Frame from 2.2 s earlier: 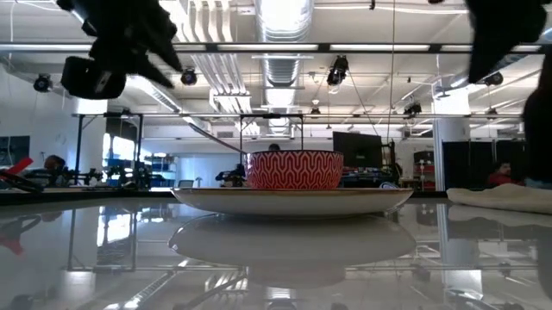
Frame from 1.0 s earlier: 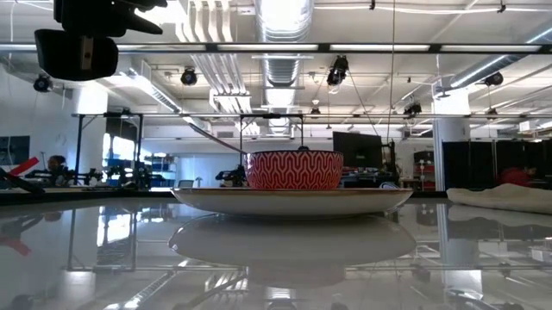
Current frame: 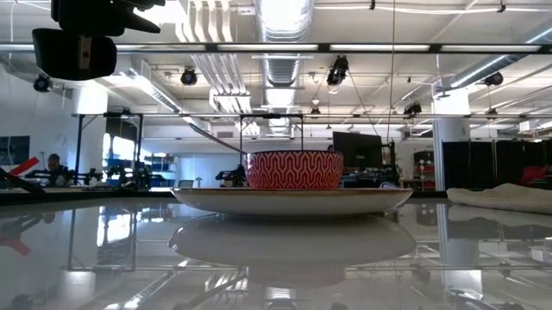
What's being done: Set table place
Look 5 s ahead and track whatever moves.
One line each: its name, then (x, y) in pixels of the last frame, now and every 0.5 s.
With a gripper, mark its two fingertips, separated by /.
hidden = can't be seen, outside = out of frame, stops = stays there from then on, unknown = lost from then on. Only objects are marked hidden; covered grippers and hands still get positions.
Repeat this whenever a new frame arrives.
silver fork: hidden hidden hidden hidden hidden (518, 152) (521, 179) (530, 220) (530, 220) (530, 220) hidden
robot's left gripper: (155, 25)/(159, 6) (156, 25)/(160, 6) (157, 26)/(161, 7) (158, 27)/(162, 8) (158, 27)/(162, 9) (159, 27)/(163, 8) (156, 23)/(160, 4) (148, 16)/outside (110, 85)/(109, 72) (126, 65)/(125, 50) (126, 65)/(125, 50)
robot's right gripper: outside outside outside outside outside (486, 154)/(486, 155) outside outside (516, 135)/(526, 141) (548, 202)/(548, 202) (521, 231)/(521, 231)

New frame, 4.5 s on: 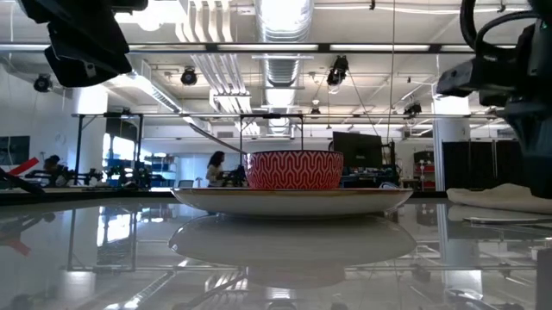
silver fork: (530, 220) hidden hidden hidden hidden hidden hidden hidden hidden (505, 215) (500, 216)
robot's left gripper: (126, 65)/(125, 50) (126, 65)/(125, 50) (121, 69)/(121, 54) (122, 70)/(122, 55) (122, 70)/(123, 56) (132, 74)/(133, 61) stops
robot's right gripper: (548, 202)/(548, 202) (521, 231)/(521, 231) (527, 238)/(527, 238) outside outside outside outside outside outside (532, 223)/(532, 223) (525, 191)/(529, 192)

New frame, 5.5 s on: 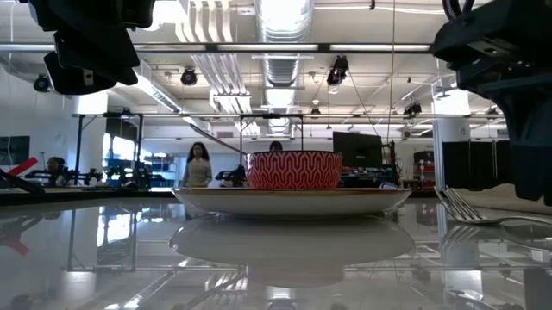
silver fork: (500, 216) (500, 216) (486, 211) (472, 206) (461, 200) (446, 198) (426, 203) (421, 206) stops
white plate with brown rim: (292, 201) (292, 201) (287, 201) (282, 201) stops
robot's left gripper: (134, 76)/(135, 63) (134, 76)/(135, 63) (132, 81)/(133, 69) (131, 81)/(132, 69) (122, 78)/(122, 65) (116, 77)/(115, 63) (116, 77)/(116, 63) (117, 77)/(117, 63) (119, 78)/(119, 64) (153, 55)/(154, 40) outside
robot's right gripper: (533, 205)/outside (519, 225)/(542, 230) (514, 228)/(520, 229) (459, 216)/(459, 215) (464, 189)/(465, 189) (424, 195)/(424, 195) (410, 200)/(410, 200) (409, 208)/(410, 208) (393, 193)/(404, 196) (349, 36)/(354, 44) outside

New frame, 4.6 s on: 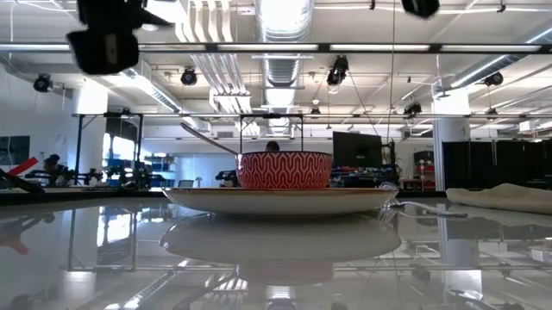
robot's left gripper: (169, 23)/(170, 5) outside outside (153, 6)/outside (166, 65)/(164, 56) (159, 91)/(158, 83) (157, 86)/(157, 78) (156, 99)/(156, 91) stops
robot's right gripper: outside/(351, 3) outside outside outside outside outside outside outside (474, 38)/(464, 46) stops

